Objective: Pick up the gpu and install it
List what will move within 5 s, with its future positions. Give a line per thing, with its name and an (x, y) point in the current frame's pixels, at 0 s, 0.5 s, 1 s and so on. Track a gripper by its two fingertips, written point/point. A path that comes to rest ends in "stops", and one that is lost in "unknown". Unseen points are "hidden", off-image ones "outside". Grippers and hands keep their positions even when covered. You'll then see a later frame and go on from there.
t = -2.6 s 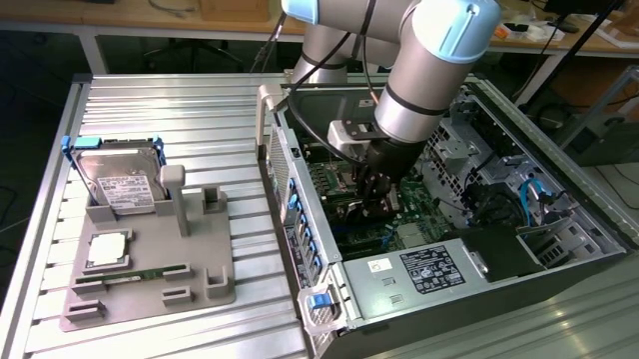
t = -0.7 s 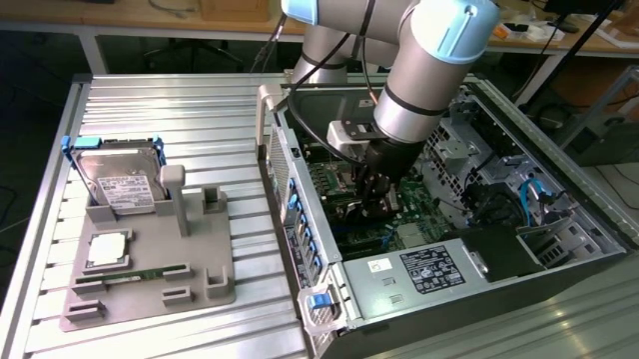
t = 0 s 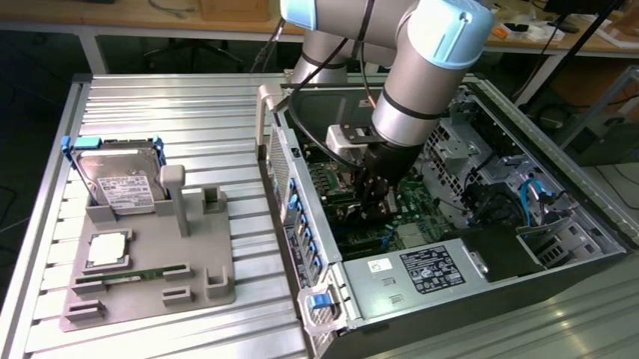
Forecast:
gripper: (353, 212)/(356, 221) (353, 212)/(356, 221) (353, 213)/(356, 221) (353, 213)/(356, 221) (353, 213)/(356, 221) (352, 213)/(356, 222) (353, 210)/(357, 220) (355, 197)/(363, 216) stops

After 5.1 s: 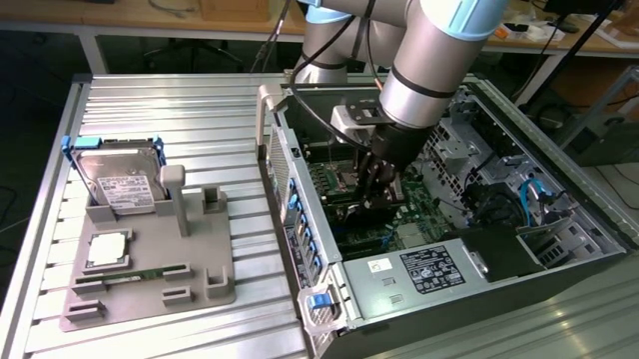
gripper: (358, 199)/(362, 210) (361, 191)/(366, 202) (362, 194)/(364, 199) (363, 196)/(363, 197) (363, 196)/(363, 197) (363, 196)/(363, 197) (363, 196)/(363, 197) (362, 198)/(362, 198) (360, 202)/(360, 202) stops

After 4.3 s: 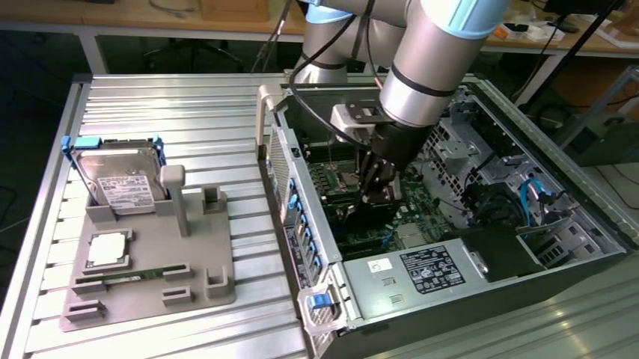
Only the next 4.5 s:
gripper: (360, 204)/(360, 204) (359, 205)/(359, 206) (358, 198)/(358, 198) (344, 196)/(344, 196) (329, 196)/(329, 197) (319, 197)/(319, 198) stops

